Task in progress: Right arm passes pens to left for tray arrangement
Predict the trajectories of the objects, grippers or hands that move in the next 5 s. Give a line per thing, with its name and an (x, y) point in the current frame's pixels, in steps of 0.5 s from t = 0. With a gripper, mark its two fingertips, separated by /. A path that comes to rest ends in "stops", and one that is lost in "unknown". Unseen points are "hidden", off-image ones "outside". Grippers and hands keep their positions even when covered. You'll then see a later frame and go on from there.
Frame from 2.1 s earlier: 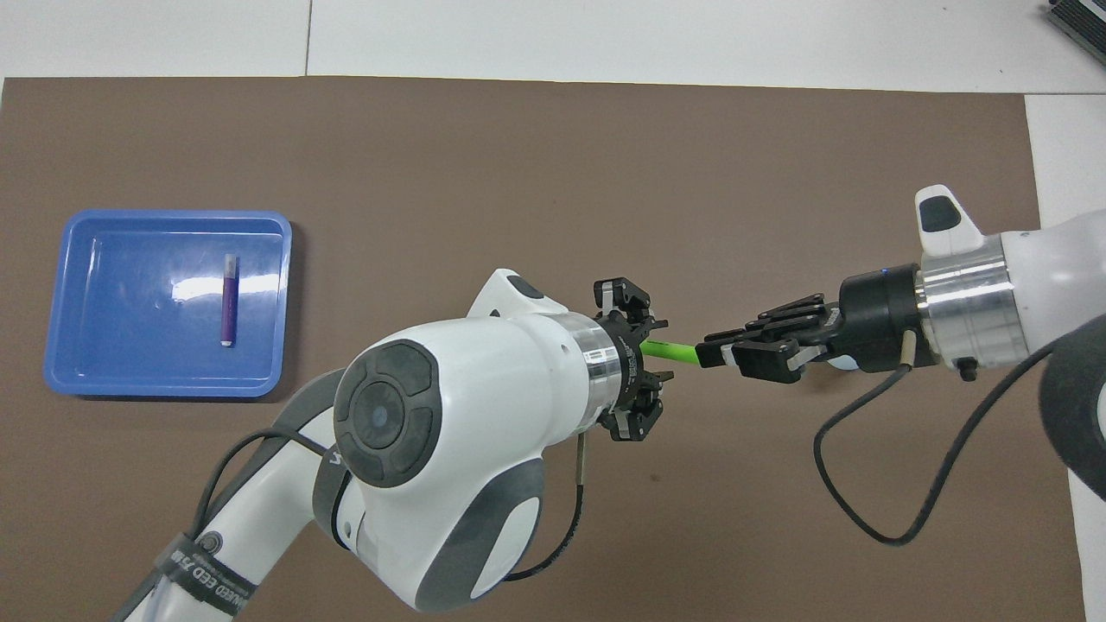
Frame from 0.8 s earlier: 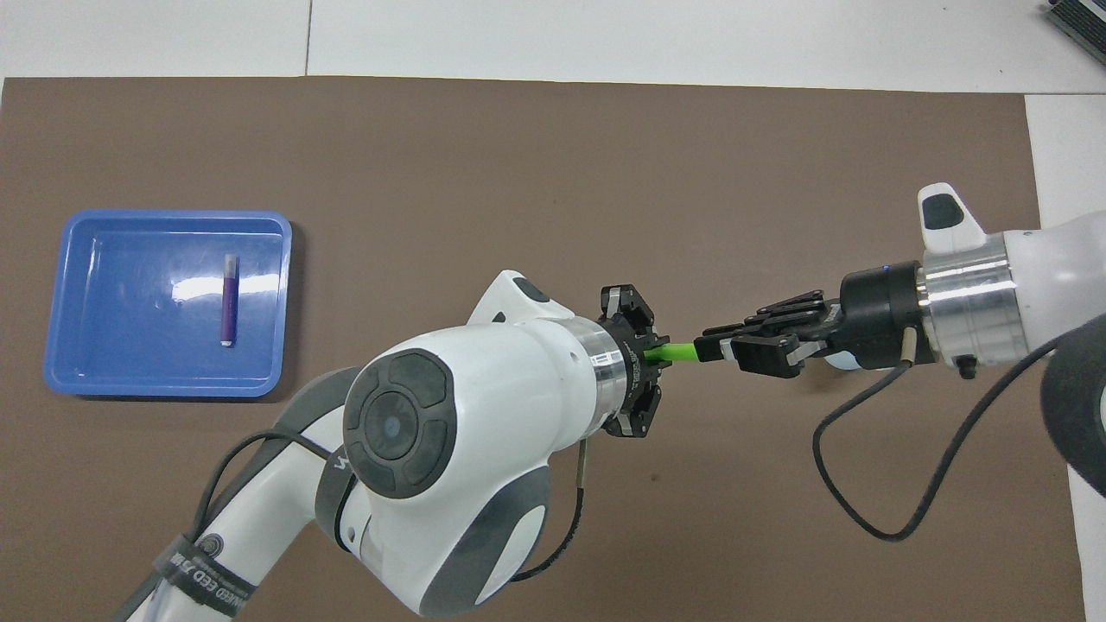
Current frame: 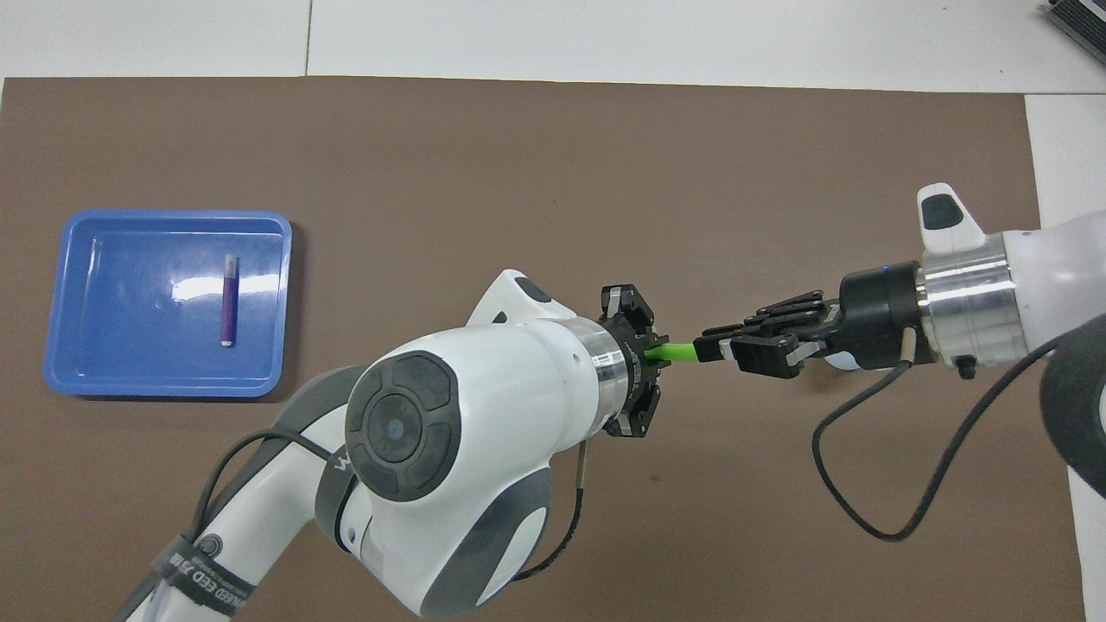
green pen: (662, 352) (660, 352) (655, 351) (655, 352) (624, 341) (508, 308) (357, 275) (242, 283) (140, 307) (125, 304) (135, 292)
robot's left gripper: (660, 337)/(661, 355) (659, 337)/(660, 355) (655, 335)/(657, 353) (658, 338)/(659, 355) (646, 335)/(647, 352) (527, 293)/(525, 309) (377, 268)/(373, 283) (247, 276)/(240, 289) (150, 302)/(139, 311) (137, 300)/(124, 305) (145, 293)/(132, 295)
robot's right gripper: (706, 343)/(699, 351) (705, 343)/(698, 351) (701, 341)/(692, 349) (723, 331)/(687, 366) (768, 322)/(724, 362) (831, 299)/(780, 342) (890, 288)/(833, 332) (909, 300)/(850, 342) (913, 316)/(855, 355) (915, 322)/(857, 359) (898, 331)/(845, 365)

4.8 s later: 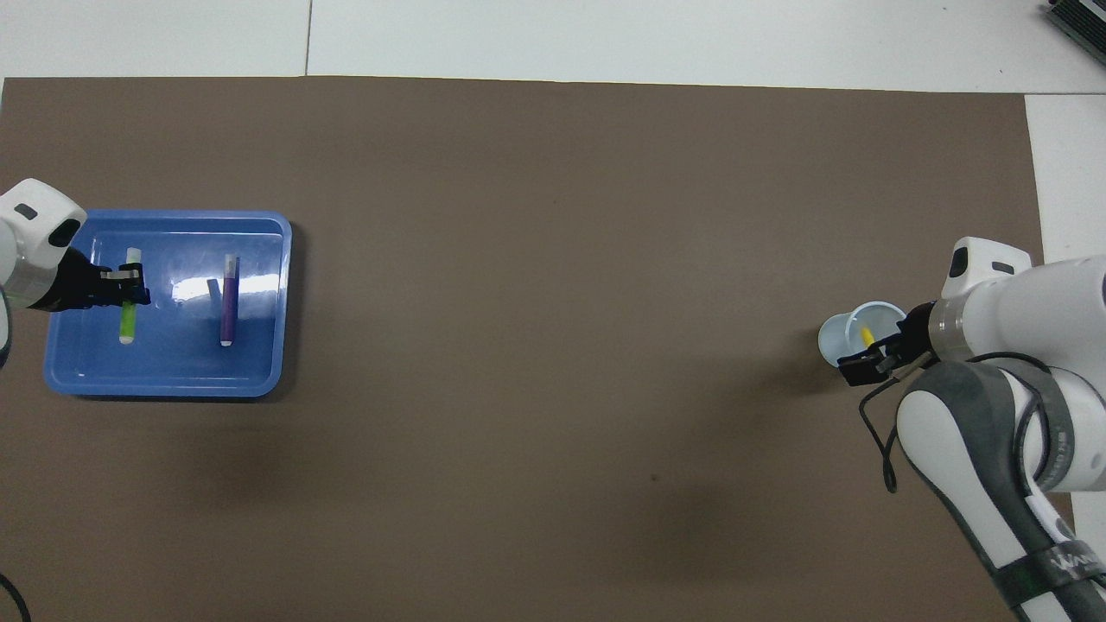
green pen: (130, 295) (145, 284) (157, 279) (167, 278) (168, 278) (168, 278) (168, 278) (168, 278) hidden hidden hidden
robot's left gripper: (141, 294)/(128, 297) (154, 283)/(142, 285) (168, 277)/(156, 278) (171, 275)/(157, 277) (186, 270)/(127, 279) (179, 257)/(117, 275) (218, 253)/(160, 285) (279, 246)/(226, 288) (344, 249)/(295, 296) (393, 256)/(348, 308) (419, 258)/(379, 315)
robot's right gripper: (902, 328)/(847, 363) (902, 336)/(853, 369) (902, 345)/(859, 376) (895, 357)/(862, 381) (895, 360)/(873, 377) (891, 363)/(880, 371) (900, 351)/(877, 368) (903, 349)/(875, 370) (902, 350)/(874, 371) (898, 355)/(882, 367) (896, 357)/(885, 365)

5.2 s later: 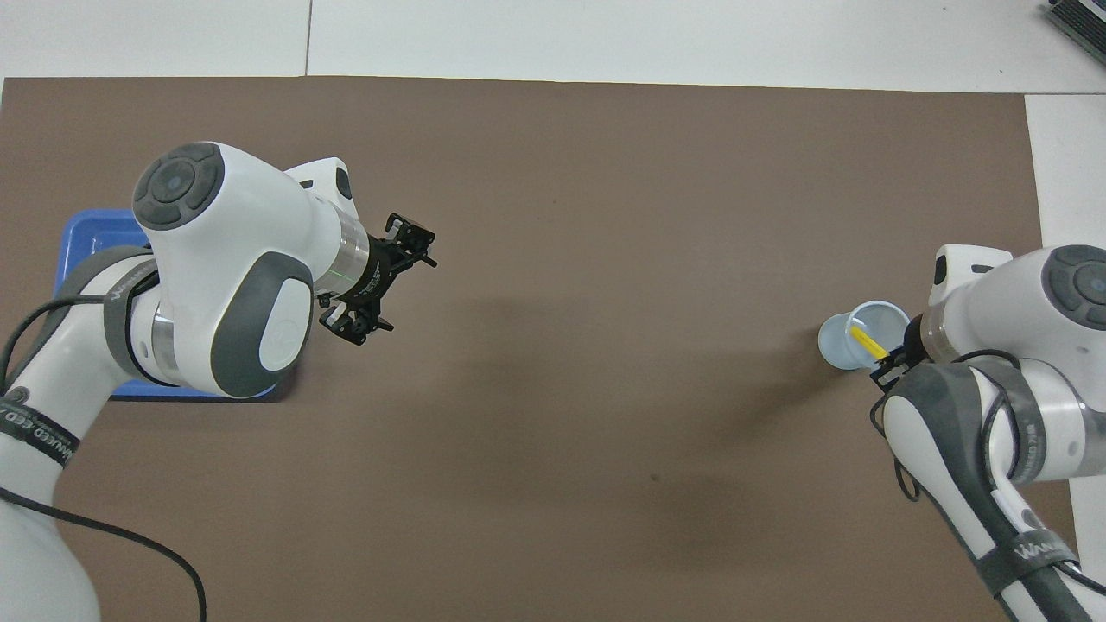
yellow pen: (868, 342) (880, 340) (911, 335) (902, 331) (845, 328) (779, 328) (702, 324) (667, 321) (653, 320) stops
robot's left gripper: (427, 260)/(388, 319) (430, 261)/(392, 320) (433, 262)/(397, 322) (447, 262)/(416, 327) (459, 254)/(440, 323) (490, 242)/(487, 318) (557, 258)/(557, 338) (602, 281)/(605, 368) (649, 298)/(655, 388) (658, 300)/(664, 382) (654, 286)/(662, 359)
robot's right gripper: (896, 357)/(885, 365) (913, 355)/(903, 363) (955, 350)/(943, 358) (970, 347)/(958, 356) (890, 347)/(879, 356) (831, 347)/(822, 356) (749, 343)/(740, 352) (716, 343)/(707, 352) (701, 340)/(693, 350) stops

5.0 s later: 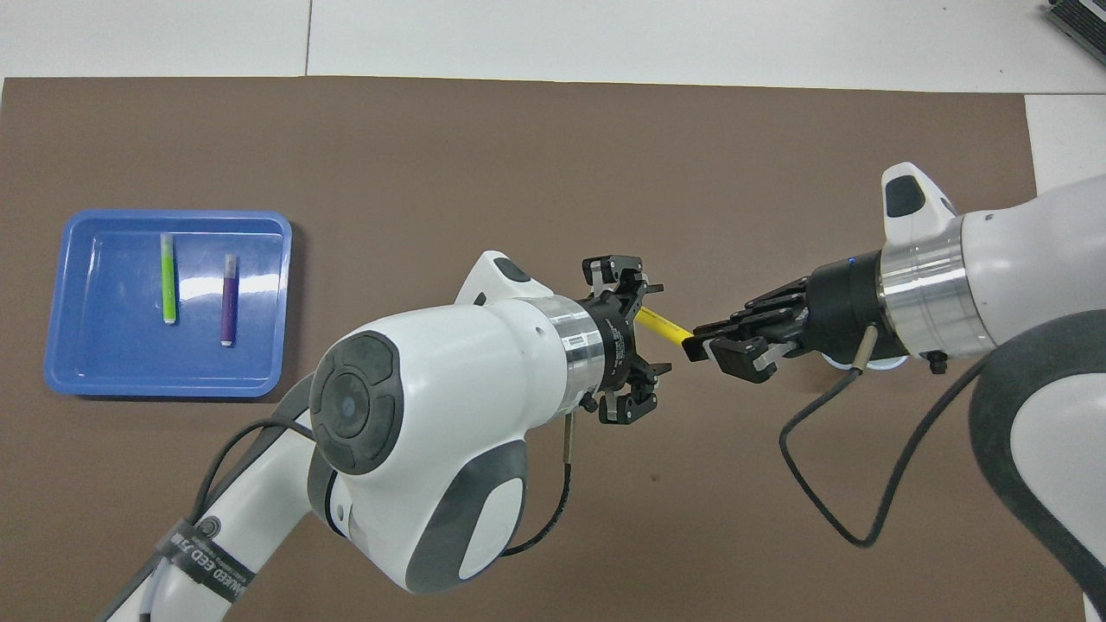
yellow pen: (652, 320) (652, 320) (650, 330) (650, 342) (650, 344) (651, 344) (635, 340) (514, 311) (346, 289) (213, 306) (89, 320)
robot's left gripper: (654, 286)/(662, 359) (655, 291)/(661, 354) (651, 311)/(652, 357) (653, 329)/(654, 347) (654, 330)/(654, 347) (654, 329)/(655, 346) (639, 327)/(639, 343) (525, 300)/(524, 316) (368, 285)/(362, 300) (205, 294)/(194, 306) (97, 317)/(83, 322)
robot's right gripper: (700, 340)/(691, 350) (700, 340)/(691, 350) (699, 341)/(690, 350) (700, 341)/(691, 350) (700, 341)/(692, 350) (707, 334)/(687, 355) (729, 317)/(685, 365) (780, 302)/(728, 346) (884, 271)/(814, 312) (970, 248)/(887, 289) (1017, 243)/(930, 281)

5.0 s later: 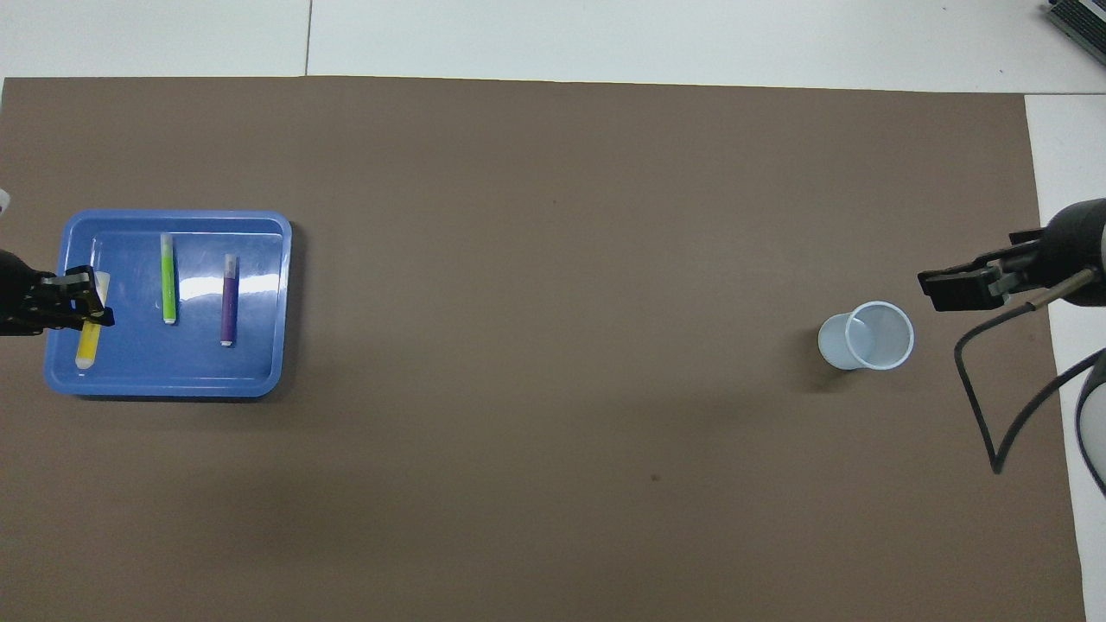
yellow pen: (92, 321) (58, 307) (98, 286) (110, 284) (122, 286) stops
robot's left gripper: (101, 316)/(87, 321) (64, 305)/(50, 307) (107, 282)/(94, 284) (118, 281)/(106, 282) (133, 279)/(86, 284) (113, 286)/(45, 293) (109, 316)/(32, 322) (106, 326)/(19, 331) (98, 360)/(8, 369) (107, 355)/(15, 361) (90, 339)/outside
robot's right gripper: (1016, 244)/(929, 281) (1029, 242)/(941, 278) (1057, 247)/(970, 278) (1034, 245)/(951, 276) (1044, 257)/(958, 275) (1047, 258)/(961, 274) (1063, 252)/(974, 269) (1065, 245)/(975, 261) stops

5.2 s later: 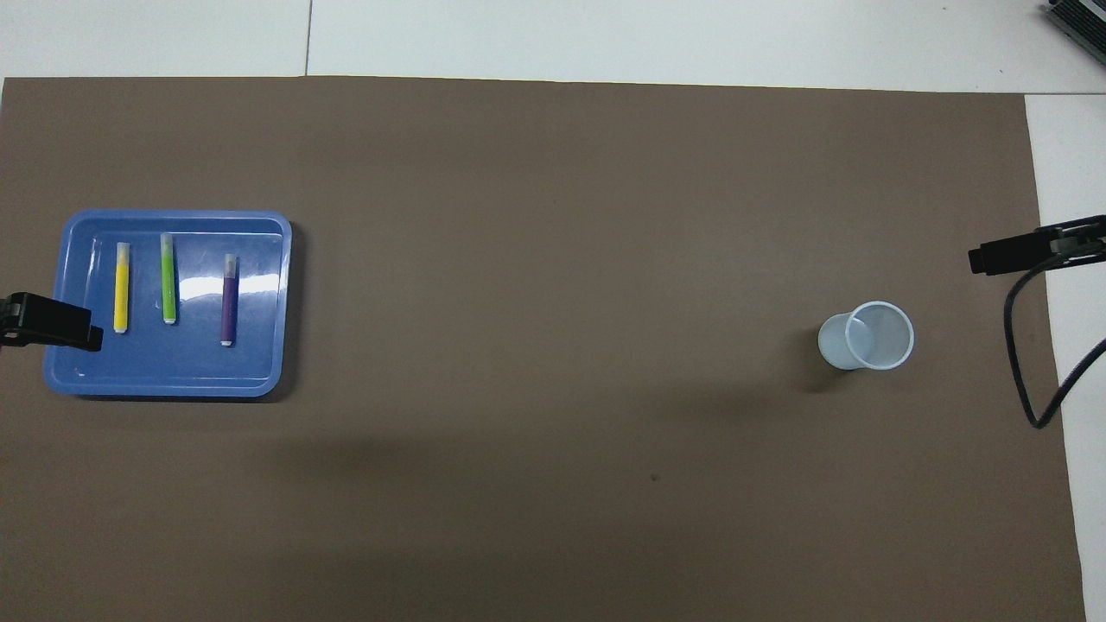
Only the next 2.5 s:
robot's left gripper: (89, 339)/outside (88, 339)/outside (83, 337)/outside (83, 333)/outside (91, 315)/outside (96, 302)/(4, 309)

